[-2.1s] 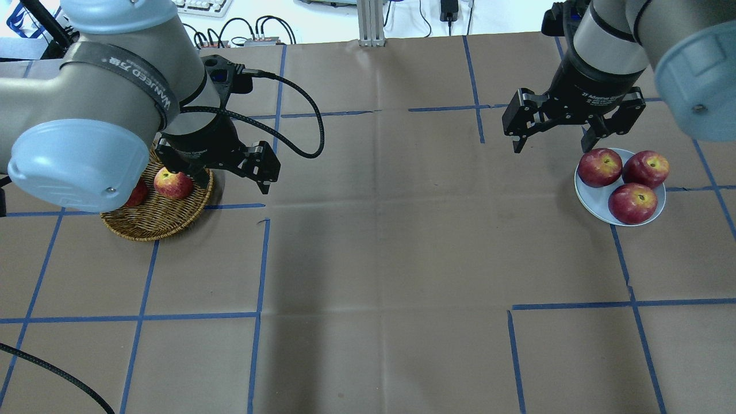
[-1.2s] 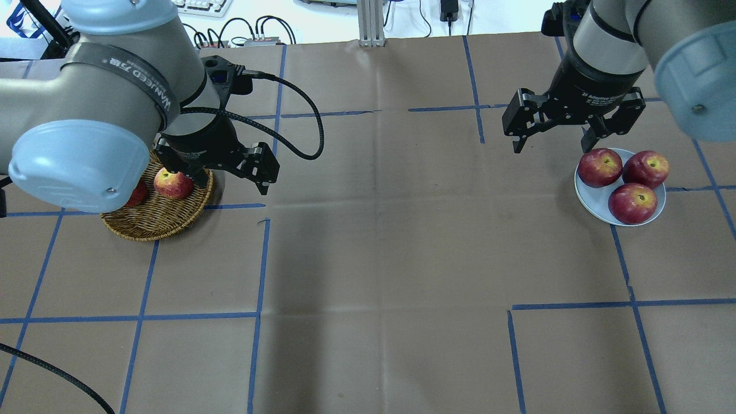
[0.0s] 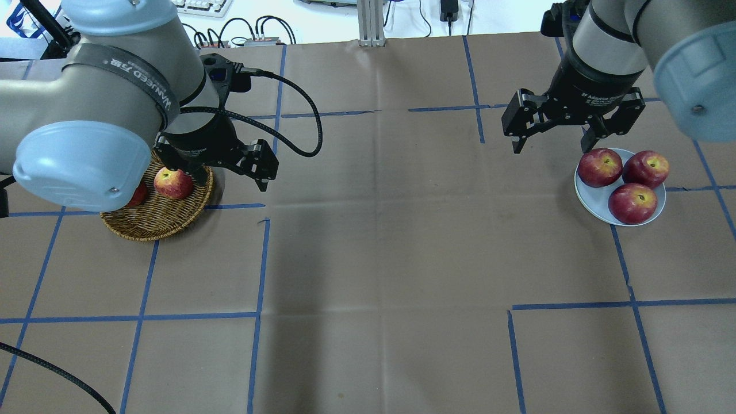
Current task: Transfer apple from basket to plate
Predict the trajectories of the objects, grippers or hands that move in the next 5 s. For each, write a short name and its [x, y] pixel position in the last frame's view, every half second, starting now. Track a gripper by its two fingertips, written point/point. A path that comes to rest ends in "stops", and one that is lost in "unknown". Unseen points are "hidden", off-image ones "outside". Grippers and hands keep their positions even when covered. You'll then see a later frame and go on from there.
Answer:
red-yellow apple: [174, 182] [174, 182] [174, 182] [174, 182] [174, 182] [174, 182] [173, 182] [173, 183] [173, 180] [221, 170] [282, 177]
robot's left gripper: [208, 181]/[263, 186] [200, 174]/[254, 182] [135, 165]/[183, 178] [130, 157]/[171, 171] [139, 163]/[175, 176] [152, 173]/[186, 185] [163, 177]/[193, 188] [170, 180]/[194, 189] [170, 172]/[191, 179] [215, 167]/[239, 171] [297, 180]/[322, 181]

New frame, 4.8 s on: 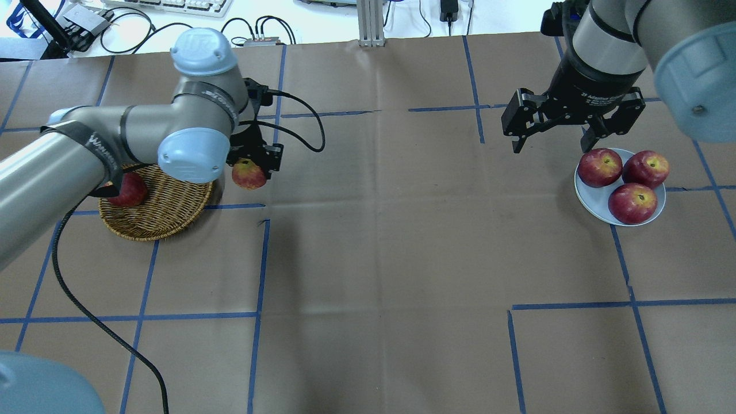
red-yellow apple: [250, 173] [327, 184] [372, 188] stops
robot's left gripper: [267, 175]/[292, 177] [340, 185]/[365, 186] [359, 185]/[384, 186] [365, 186]/[391, 187] [361, 185]/[395, 185] [344, 154]/[386, 153] [268, 127]/[319, 128] [208, 130]/[267, 132] [205, 132]/[264, 134] [210, 140]/[268, 142] [208, 143]/[266, 145]
robot's right gripper: [518, 146]/[581, 147] [518, 147]/[581, 147] [518, 147]/[581, 147] [518, 147]/[581, 147] [518, 147]/[581, 147] [518, 147]/[581, 147] [518, 146]/[581, 147] [493, 143]/[553, 147] [418, 148]/[472, 152] [367, 158]/[413, 163] [356, 175]/[398, 179]

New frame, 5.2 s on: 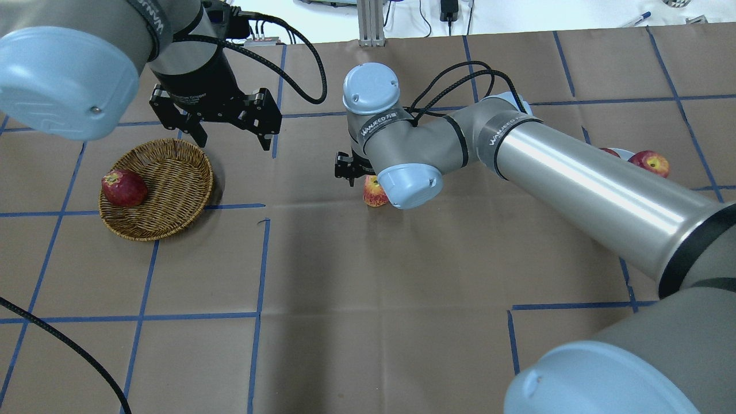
red-yellow apple: [377, 189] [376, 190] [400, 174] [427, 156] [482, 149] [573, 156] [664, 163] [653, 164] [647, 165] [642, 166] [641, 166]
robot's left gripper: [207, 143]/[265, 145] [204, 142]/[262, 145] [187, 146]/[245, 149] [181, 157]/[240, 160] stops
robot's right gripper: [356, 180]/[397, 183] [361, 190]/[399, 194] [367, 186]/[393, 188] [382, 165]/[408, 168] [475, 136]/[503, 137] [599, 139]/[629, 137] [648, 164]/[676, 162] [631, 165]/[657, 163] [626, 167]/[651, 165] [625, 167]/[656, 165] [626, 157]/[672, 153]

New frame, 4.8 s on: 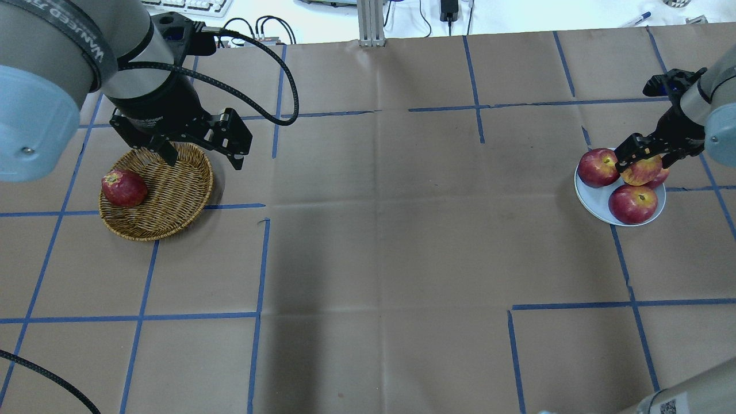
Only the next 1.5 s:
robot's right gripper: [625, 162]/[669, 159] [617, 145]/[669, 143] [541, 149]/[600, 151] [507, 160]/[567, 158]

